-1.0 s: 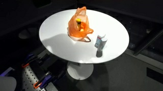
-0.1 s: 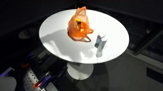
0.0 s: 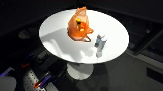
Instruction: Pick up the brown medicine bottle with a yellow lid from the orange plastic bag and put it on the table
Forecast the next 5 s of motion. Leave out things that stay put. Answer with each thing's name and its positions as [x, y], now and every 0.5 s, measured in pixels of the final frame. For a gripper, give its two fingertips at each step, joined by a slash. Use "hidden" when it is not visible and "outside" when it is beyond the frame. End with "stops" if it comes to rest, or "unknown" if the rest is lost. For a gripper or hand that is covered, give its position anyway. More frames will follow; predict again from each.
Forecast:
gripper: outside [74, 0]/outside [82, 6]/outside [86, 9]/[75, 3] [86, 10]/[75, 3] [89, 17]/[80, 11] [89, 23]/[81, 18] [86, 23]/[79, 19] [84, 21]/[76, 17] [82, 22]/[75, 18] [82, 23]/[75, 19]

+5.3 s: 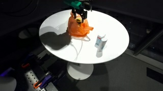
brown medicine bottle with yellow lid: [79, 25] [80, 22] [81, 20] [90, 20] [98, 21] [102, 28] [102, 31] stops
gripper: [82, 23]/[75, 19] [81, 23]/[78, 21] [83, 17]/[80, 15] [93, 12]/[90, 9] [101, 18]/[98, 16] [105, 26]/[102, 23] [104, 29]/[102, 27] [106, 29]/[101, 23] [101, 23]/[95, 18] [92, 15]/[85, 11] [83, 12]/[75, 9]

